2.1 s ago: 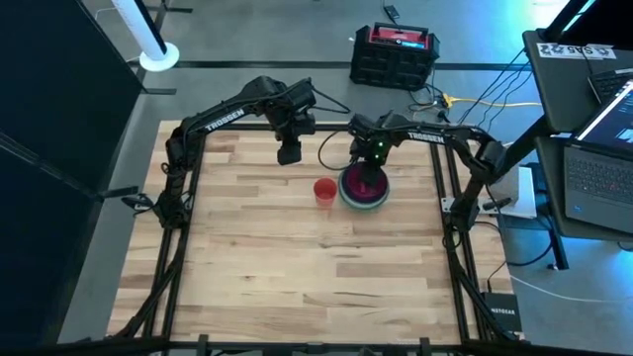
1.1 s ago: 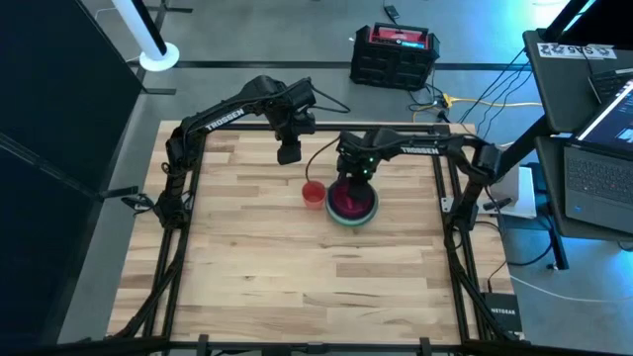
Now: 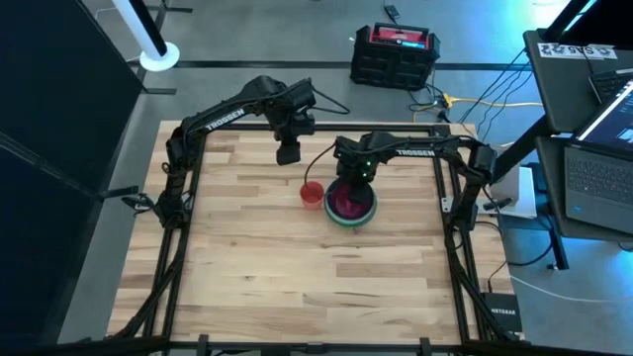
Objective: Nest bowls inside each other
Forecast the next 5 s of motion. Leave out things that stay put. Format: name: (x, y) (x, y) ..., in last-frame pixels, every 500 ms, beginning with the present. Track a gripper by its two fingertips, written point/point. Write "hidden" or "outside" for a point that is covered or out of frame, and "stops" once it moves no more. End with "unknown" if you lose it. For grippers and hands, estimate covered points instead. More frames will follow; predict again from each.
robot's left gripper: (297, 150)/(297, 155) (296, 150)/(296, 156) (301, 151)/(301, 155) (317, 153)/(317, 153) (333, 143)/(333, 143) (334, 145)/(334, 145) (325, 142)/(325, 142) (318, 151)/(318, 151) (313, 153)/(313, 153) (304, 151)/(304, 151) (303, 153)/(303, 153)
robot's right gripper: (353, 190)/(354, 185) (355, 190)/(356, 184) (352, 171)/(353, 165) (392, 147)/(392, 146) (479, 168)/(479, 168) (506, 186)/(506, 186) (459, 178)/(459, 178) (420, 179)/(420, 179) (400, 182)/(400, 182) (393, 187)/(393, 187) (390, 192)/(390, 192)

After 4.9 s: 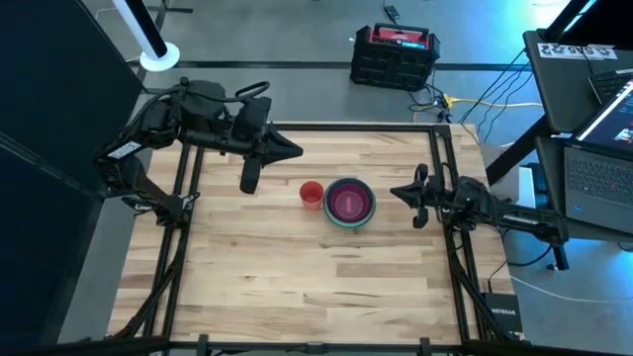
robot's left gripper: (303, 153)/(303, 153) (302, 154)/(302, 154) (296, 151)/(296, 151) (239, 139)/(239, 139) (184, 153)/(184, 153) (202, 175)/(202, 175) (225, 187)/(225, 187) (237, 194)/(237, 194) (243, 194)/(243, 194) stops

